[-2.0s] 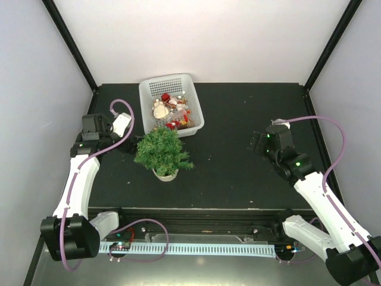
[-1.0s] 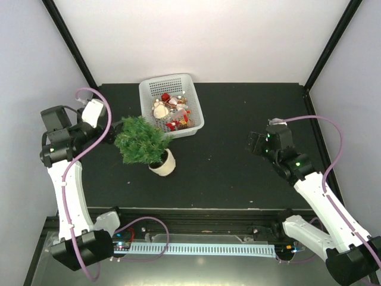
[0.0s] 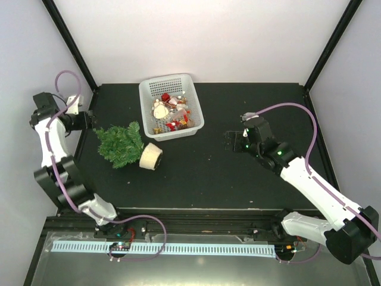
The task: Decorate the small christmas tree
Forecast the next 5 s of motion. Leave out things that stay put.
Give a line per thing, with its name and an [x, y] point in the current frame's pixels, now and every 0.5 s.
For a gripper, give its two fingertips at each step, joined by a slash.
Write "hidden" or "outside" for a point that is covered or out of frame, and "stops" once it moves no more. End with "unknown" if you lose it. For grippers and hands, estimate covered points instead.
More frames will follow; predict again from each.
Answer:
small potted christmas tree: [127, 147] [127, 147] [129, 145] [129, 139] [120, 129] [120, 128] [122, 128] [127, 130] [131, 130] [134, 129] [149, 129]
white plastic basket: [171, 107] [171, 107] [171, 107] [171, 107] [171, 107] [171, 107] [171, 107] [171, 107] [172, 108] [183, 115] [214, 123]
string of white globe lights: [178, 108] [178, 108] [178, 108] [178, 108] [178, 108] [178, 108] [178, 108] [178, 108] [180, 109] [190, 116] [221, 126]
cream snowman ornament: [160, 110] [160, 110] [160, 110] [160, 110] [160, 110] [160, 110] [160, 110] [160, 110] [162, 110] [172, 116] [204, 123]
red gift box ornament: [166, 97] [166, 97] [166, 97] [166, 97] [166, 97] [166, 97] [166, 97] [166, 97] [167, 98] [177, 103] [211, 110]
flat red ornament: [173, 125] [173, 125] [173, 125] [173, 125] [173, 125] [173, 125] [173, 125] [173, 125] [174, 126] [185, 133] [213, 142]
robot's left gripper: [84, 122]/[99, 119] [93, 137]/[104, 129] [105, 132]/[108, 127] [112, 115]/[112, 115] [110, 95]/[110, 95] [111, 99]/[111, 99] [116, 100]/[116, 100] [120, 103]/[120, 103] [122, 101]/[122, 101] [127, 102]/[127, 102] [144, 103]/[144, 103]
robot's right gripper: [224, 136]/[246, 136] [223, 139]/[245, 139] [222, 141]/[244, 140] [222, 141]/[244, 140] [223, 142]/[245, 142] [223, 142]/[245, 141] [209, 127]/[230, 126] [187, 103]/[206, 103] [194, 109]/[201, 109] [207, 119]/[209, 119] [243, 135]/[245, 135]

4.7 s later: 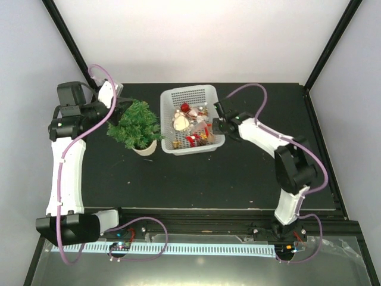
small potted christmas tree: [136, 127] [161, 131] [176, 137] stops
white plastic basket: [192, 120] [234, 126] [246, 132] [247, 133] [256, 133] [265, 133] [265, 133] [265, 133] [265, 133] [264, 134] [261, 138]
string of white globe lights: [198, 122] [241, 130] [253, 136] [254, 137] [262, 138] [270, 139] [270, 139] [270, 139] [270, 139] [269, 140] [265, 143]
cream snowman ornament: [180, 121] [225, 124] [237, 129] [238, 129] [247, 128] [256, 127] [256, 127] [256, 127] [256, 127] [254, 131] [248, 137]
red gift box ornament: [185, 108] [234, 112] [248, 117] [250, 118] [260, 119] [270, 119] [270, 119] hidden hidden hidden hidden
flat red ornament: [193, 139] [230, 145] [239, 150] [240, 151] [247, 150] [254, 149] [254, 149] [254, 149] [254, 149] [255, 152] [254, 158]
robot's left gripper: [132, 102]/[132, 102] [160, 105]/[160, 105] [182, 112]/[182, 112] [181, 109]/[187, 118] [167, 99]/[182, 120] [158, 101]/[174, 124] [139, 99]/[159, 119] [104, 92]/[133, 103] [101, 94]/[129, 104] [100, 96]/[128, 105] [98, 96]/[127, 105]
robot's right gripper: [219, 127]/[221, 127] [259, 142]/[261, 143] [268, 151]/[270, 152] [269, 153]/[271, 154] [280, 155]/[282, 156] [280, 155]/[290, 162] [280, 134]/[294, 143] [242, 105]/[254, 111] [236, 108]/[246, 113] [235, 122]/[241, 125] [229, 145]/[234, 146]

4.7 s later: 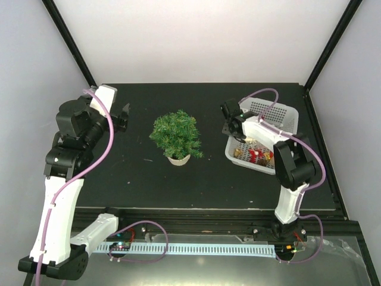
white plastic basket: [263, 136] [259, 140] [254, 145] [251, 149] stops
string of white globe lights: [268, 142] [262, 145] [255, 148] [250, 150] [250, 150] [250, 150] [250, 150] [251, 147] [253, 135] [252, 132] [252, 131]
cream snowman ornament: [252, 134] [245, 139] [238, 145] [233, 149] stops
flat red ornament: [256, 155] [253, 160] [250, 165] [247, 170] [247, 170] [247, 170] [247, 168] [249, 157] [253, 132] [249, 123] [249, 124]
robot's left gripper: [98, 96]/[127, 105] [98, 96]/[127, 105] [99, 96]/[128, 105] [103, 96]/[130, 105] [109, 96]/[136, 107] [110, 96]/[136, 107] [110, 96]/[137, 107] [125, 88]/[149, 104] [183, 83]/[195, 105] [216, 93]/[223, 114] [235, 102]/[241, 122]
robot's right gripper: [231, 130]/[237, 132] [223, 156]/[229, 156] [217, 159]/[233, 158] [242, 134]/[252, 137] [233, 138]/[240, 140] [234, 141]/[239, 143] [237, 142]/[237, 142] [245, 126]/[245, 126] [257, 101]/[257, 101] [259, 90]/[259, 90] [257, 86]/[257, 86]

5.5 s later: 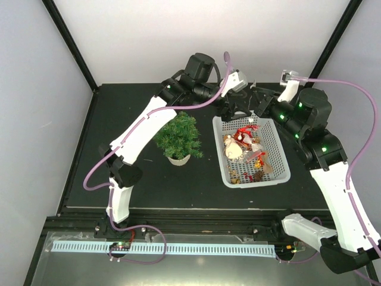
flat red ornament: [247, 130] [249, 131] [245, 129] [239, 129] [237, 130] [236, 130] [237, 130] [238, 128] [238, 125] [243, 124] [250, 126]
robot's left gripper: [247, 97]/[251, 115] [253, 109]/[253, 109] [249, 110]/[249, 110] [245, 108]/[245, 108] [244, 107]/[244, 107] [243, 108]/[243, 108] [243, 108]/[243, 108] [243, 108]/[243, 108] [242, 107]/[242, 107] [241, 108]/[241, 108] [244, 112]/[244, 112]
robot's right gripper: [252, 89]/[252, 89] [250, 91]/[250, 91] [250, 95]/[254, 96] [249, 105]/[263, 109] [247, 124]/[258, 126] [239, 126]/[245, 126] [231, 129]/[241, 130] [229, 129]/[234, 130] [235, 131]/[236, 131] [240, 131]/[240, 131] [247, 131]/[247, 131]

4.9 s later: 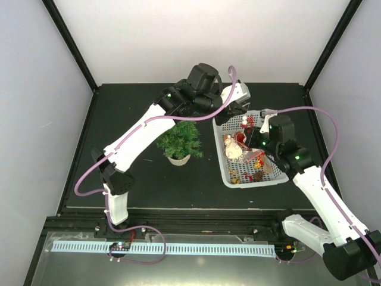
string of white globe lights: [246, 137] [239, 128] [236, 126] [231, 122] [226, 119] [221, 119] [218, 119] [211, 111] [202, 101] [181, 88] [176, 89]
red gift box ornament: [239, 137] [239, 136] [236, 136] [233, 137] [231, 138] [235, 138] hidden hidden [234, 136] [236, 133] [240, 129]
flat red ornament: [249, 123] [255, 142] [247, 145] [245, 143] [244, 142] [249, 142] hidden hidden hidden [255, 143] [256, 142]
robot's left gripper: [245, 112]/[245, 112] [229, 97]/[229, 97] [224, 92]/[224, 92] [219, 83]/[219, 83] [209, 60]/[209, 60] [204, 61]/[204, 61] [202, 60]/[202, 60] [190, 57]/[190, 57] [152, 57]/[152, 57] [85, 53]/[85, 53] [53, 55]/[53, 55]
robot's right gripper: [245, 130]/[245, 130] [260, 143]/[260, 144] [262, 141]/[266, 143] [258, 127]/[272, 134] [224, 125]/[236, 126] [213, 121]/[221, 118] [204, 132]/[214, 123] [197, 117]/[210, 113] [204, 91]/[218, 91] [228, 83]/[243, 85] [252, 72]/[254, 72]

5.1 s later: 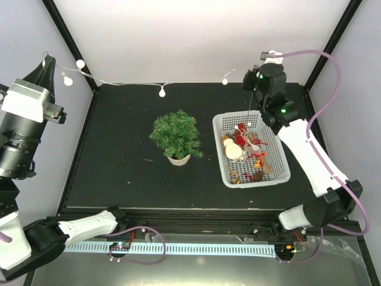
white plastic basket: [251, 149] [251, 149] [251, 149] [251, 149] [251, 149] [251, 149] [251, 149] [251, 149] [251, 149] [259, 144] [273, 135]
string of white globe lights: [176, 89] [196, 83] [200, 85] [202, 83] [192, 83] [187, 107] [183, 131] [183, 136] [161, 154] [173, 144] [188, 138]
cream snowman ornament: [233, 150] [233, 150] [233, 150] [233, 150] [233, 150] [233, 150] [233, 150] [233, 150] [233, 150] [241, 148] [255, 142]
red gift box ornament: [241, 128] [242, 129] [242, 129] [242, 129] [242, 129] hidden hidden [242, 129] [242, 129] [245, 126] [254, 119]
flat red ornament: [257, 142] [256, 144] [256, 144] [256, 144] [256, 144] hidden hidden hidden [256, 144] [262, 138] [273, 129]
robot's left gripper: [55, 56]/[55, 56] [69, 55]/[69, 55] [71, 54]/[71, 54] [84, 57]/[84, 57] [80, 56]/[80, 56] [73, 57]/[73, 57] [72, 62]/[72, 62] [69, 71]/[69, 71] [15, 86]/[15, 86] [60, 96]/[60, 96] [91, 98]/[91, 98]
robot's right gripper: [255, 67]/[255, 67] [288, 21]/[288, 21] [269, 31]/[269, 31] [278, 30]/[278, 30] [243, 31]/[243, 31] [233, 89]/[233, 89] [229, 112]/[229, 112] [219, 142]/[219, 142] [201, 179]/[201, 179] [227, 155]/[227, 155] [238, 139]/[238, 139]

